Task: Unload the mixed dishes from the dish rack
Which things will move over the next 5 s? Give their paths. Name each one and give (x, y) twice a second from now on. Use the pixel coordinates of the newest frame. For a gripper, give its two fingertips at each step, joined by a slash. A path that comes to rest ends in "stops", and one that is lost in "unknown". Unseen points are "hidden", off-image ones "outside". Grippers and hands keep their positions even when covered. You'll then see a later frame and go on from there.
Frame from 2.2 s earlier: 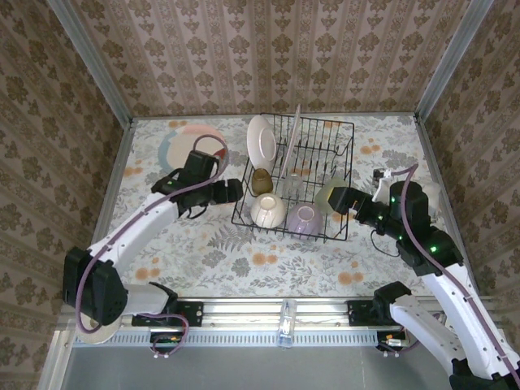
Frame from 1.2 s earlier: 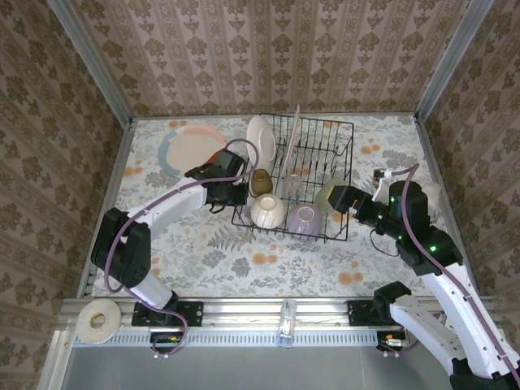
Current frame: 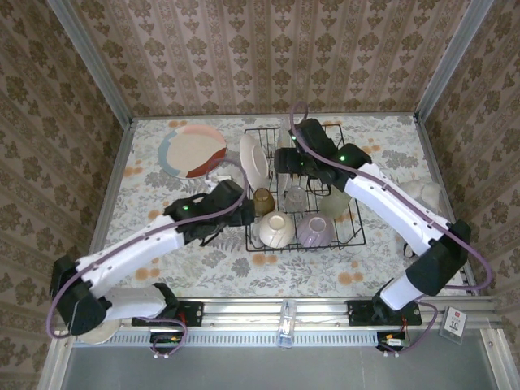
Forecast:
multicolored patterned plate: (284, 154) (284, 154) (284, 154) (284, 154) (287, 153) (304, 138) (305, 157) (295, 178) (286, 179) (281, 178) (278, 171)
robot's left gripper: (216, 210)/(247, 208) (173, 200)/(204, 202) (212, 210)/(233, 226) (220, 211)/(238, 231) (220, 211)/(238, 230) (219, 210)/(237, 229) (223, 205)/(240, 218) (238, 196)/(248, 199) (241, 187)/(246, 188) (245, 182)/(245, 182) (243, 179)/(243, 178)
robot's right gripper: (282, 159)/(308, 159) (286, 152)/(302, 151) (286, 152)/(295, 151) (290, 153)/(291, 153) (294, 154)/(295, 154) (324, 140)/(324, 140) (350, 163)/(351, 164) (335, 179)/(336, 179) (326, 180)/(326, 180) (324, 178)/(324, 178) (320, 173)/(326, 177)

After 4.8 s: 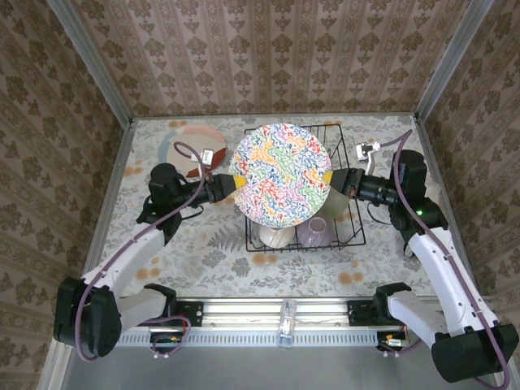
multicolored patterned plate: (279, 175) (272, 163) (236, 129) (193, 117) (177, 132) (186, 143) (193, 149) (194, 150) stops
robot's left gripper: (244, 180)/(244, 180) (241, 174)/(241, 174) (195, 144)/(195, 144) (163, 137)/(163, 136) (156, 151)/(156, 150) (165, 161)/(165, 160) (173, 160)/(173, 160) (173, 157)/(174, 155) (172, 163)/(175, 154) (164, 168)/(171, 147) (141, 164)/(155, 141)
robot's right gripper: (324, 176)/(324, 176) (319, 173)/(328, 177) (321, 176)/(330, 179) (312, 189)/(322, 188) (314, 200)/(327, 197) (313, 204)/(326, 202) (313, 207)/(327, 204) stops

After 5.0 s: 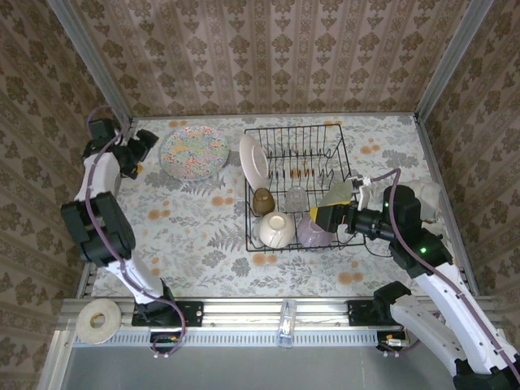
white plate with dark rim: (254, 162) (254, 162) (254, 162) (254, 162) (254, 162) (254, 162) (257, 161) (261, 160) stops
robot's left gripper: (143, 165)/(156, 143) (190, 168)/(211, 158) (192, 205)/(217, 208) (193, 205)/(217, 211) stops
robot's right gripper: (311, 210)/(327, 207) (290, 196)/(310, 195) (256, 176)/(286, 172) (235, 167)/(265, 160) (235, 163)/(260, 157) (246, 164)/(263, 159) (259, 163)/(274, 158) (263, 160)/(275, 156) (264, 148)/(273, 146) (267, 149)/(272, 148) (268, 153)/(273, 153)

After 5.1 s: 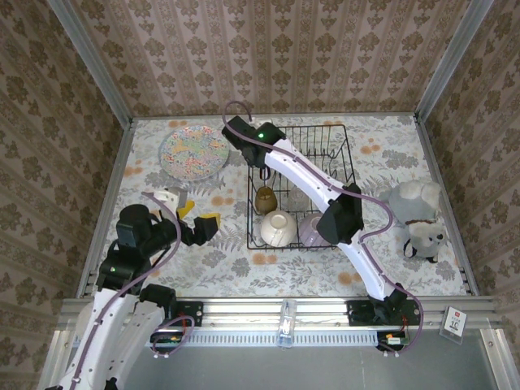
white plate with dark rim: (263, 158) (263, 160) hidden hidden hidden hidden hidden (321, 156) (320, 168) (313, 178) (308, 176)
robot's left gripper: (195, 203)/(218, 214) (194, 204)/(217, 215) (194, 204)/(217, 215) (197, 205)/(219, 215) (198, 206)/(220, 215) (198, 206)/(220, 215) (198, 206)/(220, 214) (198, 205)/(220, 209) (224, 195)/(244, 196) (266, 186)/(286, 191) (275, 184)/(288, 185)
robot's right gripper: (268, 154)/(274, 154) (273, 155)/(275, 155) (276, 153)/(278, 153) (279, 151)/(280, 150) (282, 147)/(283, 147) (286, 143)/(287, 143) (304, 138)/(306, 138) (336, 148)/(338, 148) (349, 168)/(350, 169) (344, 177)/(345, 177) (340, 175)/(341, 176)

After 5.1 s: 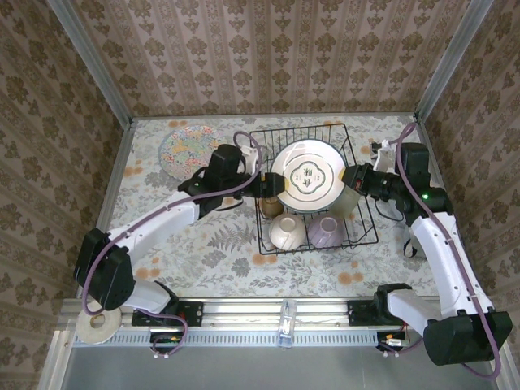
white plate with dark rim: (308, 175) (306, 172) (299, 166) (256, 160) (211, 153) (197, 149) (196, 152) stops
robot's left gripper: (275, 183)/(287, 183) (279, 173)/(280, 172) (273, 170)/(274, 170) (216, 146)/(216, 145) (184, 162)/(184, 161) (180, 158)/(180, 157) (178, 163)/(178, 162) (178, 161)/(178, 160) (174, 163)/(178, 157) (163, 166)/(176, 146) (160, 153)/(180, 135)
robot's right gripper: (340, 174)/(341, 175) (338, 173)/(339, 174) (333, 168)/(348, 176) (333, 174)/(348, 182) (333, 178)/(347, 186) (335, 184)/(349, 191) (336, 187)/(350, 194) (336, 189)/(351, 195) (337, 192)/(352, 198) (338, 193)/(352, 199) (341, 198)/(358, 208)

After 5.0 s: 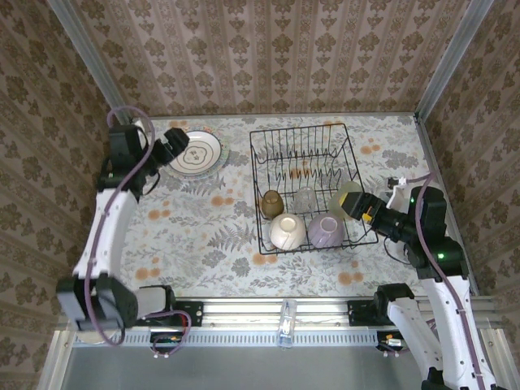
pale green cup: (345, 200) (345, 200) (345, 200) (345, 200) (345, 200) (344, 200) (344, 200) (342, 201) (341, 197) (339, 193) (340, 182)
robot's left gripper: (163, 155)/(183, 137) (176, 194)/(197, 188) (196, 208)/(214, 211) (204, 211)/(220, 215) (213, 195)/(226, 198) (205, 184)/(217, 185) (205, 183)/(215, 183) (203, 186)/(213, 180) (203, 183)/(208, 174) (211, 181)/(217, 174) (231, 180)/(239, 181)
robot's right gripper: (342, 199)/(360, 210) (351, 203)/(373, 218) (353, 199)/(378, 216) (350, 192)/(377, 206) (341, 180)/(370, 189) (330, 185)/(359, 190) (333, 187)/(359, 190) (336, 187)/(351, 188) (337, 184)/(350, 186) (339, 180)/(352, 184) (343, 165)/(354, 171)

